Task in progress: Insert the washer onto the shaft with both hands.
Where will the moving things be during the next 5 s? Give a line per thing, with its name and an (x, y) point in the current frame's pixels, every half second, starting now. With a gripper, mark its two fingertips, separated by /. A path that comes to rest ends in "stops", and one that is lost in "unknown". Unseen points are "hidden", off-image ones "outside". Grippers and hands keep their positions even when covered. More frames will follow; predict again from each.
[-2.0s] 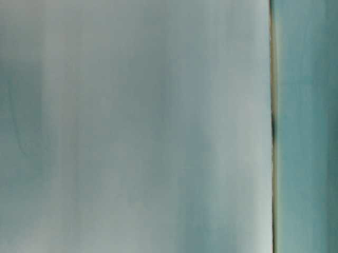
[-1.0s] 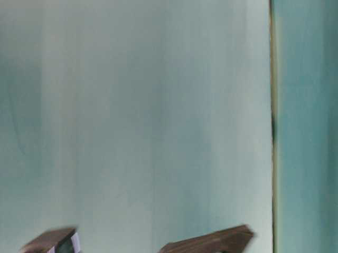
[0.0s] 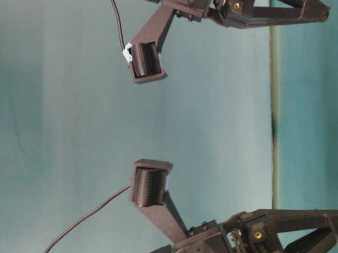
right gripper: (330, 11)/(325, 18) (337, 15)/(330, 25) (337, 11)/(336, 26) outside outside outside outside outside outside outside outside

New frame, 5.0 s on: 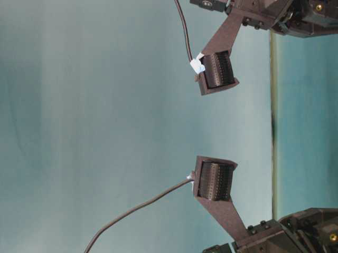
metal washer: hidden hidden hidden (334, 171) (310, 150) (301, 133) (300, 118) (304, 115) (308, 112) (312, 109) (311, 107)
threaded metal shaft: hidden hidden hidden (336, 42) (337, 41) hidden hidden hidden hidden (333, 82) (331, 85)
left gripper: outside outside outside (337, 173)/(332, 169) (316, 151)/(306, 149) (309, 132)/(298, 132) (307, 117)/(297, 118) (312, 113)/(301, 114) (317, 110)/(306, 112) (321, 107)/(309, 109) (320, 105)/(309, 107)
right gripper: outside outside outside (337, 22)/(337, 22) (337, 15)/(337, 15) (337, 19)/(337, 19) (337, 27)/(337, 26) (337, 39)/(337, 38) (337, 52)/(337, 50) (337, 64)/(337, 61) (337, 69)/(336, 66)

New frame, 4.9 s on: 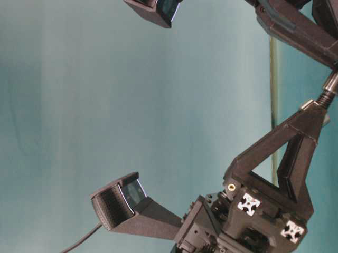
metal washer: (312, 108) (311, 103) (316, 98) (318, 95) (322, 90) (327, 86) (329, 86) (330, 88) stops
threaded metal shaft: (332, 85) (329, 86) (326, 89) (326, 90) (324, 92) (323, 95) (323, 97) (325, 98) (327, 99) stops
left gripper: (321, 106)/(309, 108) (320, 101)/(309, 103) (325, 95)/(314, 99) (328, 91)/(316, 96) (332, 86)/(320, 91) (335, 82)/(323, 86) (334, 81)/(320, 87) (330, 84)/(313, 91) (324, 92)/(305, 100) (311, 132)/(292, 133) (287, 186)/(272, 175)
right gripper: (337, 69)/(336, 66) (337, 70)/(333, 68) (337, 73)/(331, 71) (337, 75)/(331, 73) (337, 76)/(329, 74) (337, 77)/(328, 75) (337, 78)/(327, 76) (337, 81)/(326, 78) stops

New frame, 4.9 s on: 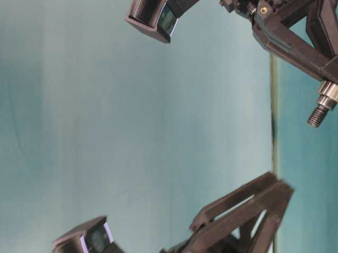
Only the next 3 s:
left gripper: (288, 185)/(273, 174) (286, 192)/(271, 180) (284, 196)/(269, 183) stops

